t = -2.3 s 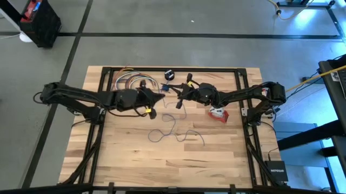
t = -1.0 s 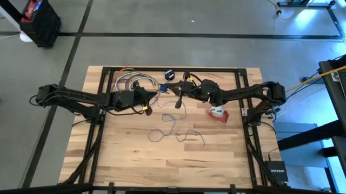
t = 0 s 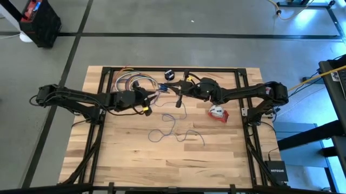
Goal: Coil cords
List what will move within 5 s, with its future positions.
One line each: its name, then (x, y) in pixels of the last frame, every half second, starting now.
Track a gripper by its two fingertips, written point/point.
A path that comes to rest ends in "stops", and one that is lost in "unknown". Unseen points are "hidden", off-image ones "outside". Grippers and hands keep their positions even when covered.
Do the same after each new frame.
robot's left gripper: (156, 92)/(157, 95) (157, 94)/(158, 96) (162, 94)/(163, 94) (174, 95)/(174, 95) (177, 100)/(177, 100) (173, 98)/(173, 98) (164, 95)/(164, 95) (157, 95)/(157, 95) (156, 93)/(157, 96) (158, 94)/(159, 98) (160, 92)/(162, 96)

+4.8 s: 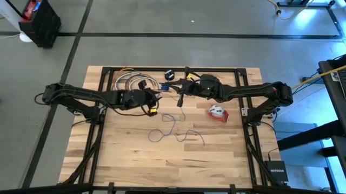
spool of blue wire: (165, 87) (166, 86) (167, 89) (167, 94) (167, 95) (167, 95) (167, 96) (169, 101) stops
robot's left gripper: (160, 93)/(162, 97) (161, 95)/(163, 99) (156, 91)/(158, 95) (160, 95)/(161, 99) (162, 97)/(163, 102) (164, 97)/(164, 100) (164, 99)/(164, 99) (166, 104)/(166, 104) stops
robot's right gripper: (165, 83)/(165, 83) (166, 82)/(166, 82) (170, 84)/(170, 84) (168, 90)/(168, 90) (168, 90)/(168, 90) (167, 91)/(167, 91) (168, 93)/(168, 91) (173, 95)/(173, 92) (172, 99)/(171, 96) stops

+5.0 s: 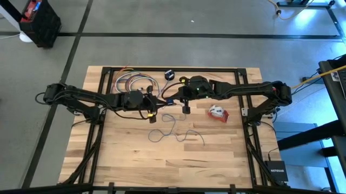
spool of blue wire: (170, 101) (169, 89) (170, 82) (169, 80) (165, 81) (162, 82) (164, 86) (164, 89) (161, 88) (161, 85) (169, 77)
robot's left gripper: (168, 104)/(168, 105) (159, 95)/(161, 100) (163, 88)/(165, 92) (166, 88)/(166, 89) (172, 91)/(172, 92) (174, 94)/(174, 94) (170, 94)/(170, 94) (159, 92)/(159, 93) (155, 93)/(155, 94) (161, 94)/(161, 95) (162, 93)/(165, 98)
robot's right gripper: (171, 97)/(171, 97) (171, 87)/(171, 87) (173, 77)/(173, 77) (173, 77)/(173, 77) (168, 78)/(168, 78) (166, 78)/(166, 78) (168, 84)/(168, 83) (168, 86)/(168, 86) (165, 88)/(165, 87) (162, 81)/(162, 81) (172, 73)/(172, 73)

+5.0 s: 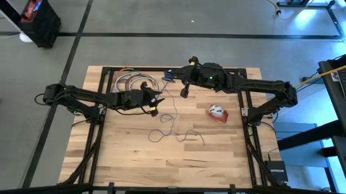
spool of blue wire: (169, 77) (169, 77) (169, 78) (166, 80) (162, 80) (162, 82) (163, 84) (164, 85) (165, 86) (167, 87) (169, 88)
robot's left gripper: (162, 93)/(165, 98) (168, 87)/(171, 92) (171, 92)/(171, 92) (173, 91)/(173, 91) (177, 95)/(177, 95) (173, 94)/(173, 94) (174, 92)/(174, 92) (174, 91)/(174, 91) (174, 91)/(174, 91) (167, 91)/(167, 91) (160, 92)/(160, 93)
robot's right gripper: (172, 73)/(172, 73) (173, 74)/(173, 73) (172, 74)/(172, 73) (170, 76)/(170, 76) (166, 76)/(166, 76) (168, 80)/(168, 80) (166, 83)/(166, 82) (165, 80)/(165, 80) (167, 83)/(167, 82) (171, 82)/(171, 82) (172, 84)/(172, 83)

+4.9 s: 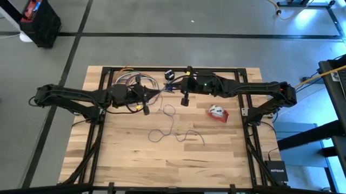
spool of blue wire: (169, 88) (169, 88) (168, 82) (169, 81) (169, 80) (168, 80) (162, 78) (160, 82) (161, 84) stops
robot's left gripper: (160, 92)/(160, 92) (159, 92)/(159, 92) (158, 91)/(158, 92) (161, 93)/(161, 93) (162, 92)/(164, 98) (165, 95)/(165, 96) (173, 93)/(173, 93) (175, 94)/(175, 94) (173, 95)/(173, 95) (158, 86)/(158, 86) (151, 87)/(151, 88)
robot's right gripper: (172, 83)/(172, 83) (171, 84)/(171, 83) (171, 78)/(171, 77) (172, 76)/(172, 76) (173, 76)/(173, 76) (173, 76)/(173, 76) (165, 73)/(165, 73) (163, 77)/(163, 77) (165, 79)/(165, 78) (166, 80)/(166, 80) (165, 82)/(165, 82)

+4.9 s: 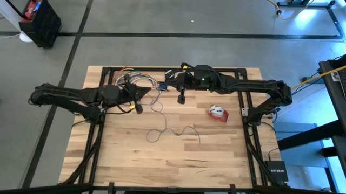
spool of blue wire: (163, 86) (165, 84) (169, 80) (177, 76) (177, 87) (174, 99) (172, 104) (170, 104) stops
robot's left gripper: (151, 88)/(151, 88) (157, 91)/(157, 91) (158, 92)/(158, 92) (158, 94)/(159, 95) (158, 88)/(160, 95) (163, 93)/(165, 100) (164, 96)/(165, 103) (163, 97)/(164, 105) (164, 98)/(165, 105) (164, 97)/(165, 104) (165, 100)/(165, 101)
robot's right gripper: (165, 82)/(165, 82) (165, 80)/(165, 80) (170, 75)/(170, 75) (180, 68)/(180, 68) (179, 79)/(179, 78) (170, 101)/(170, 101) (168, 102)/(168, 101) (168, 98)/(168, 98) (168, 101)/(168, 101) stops

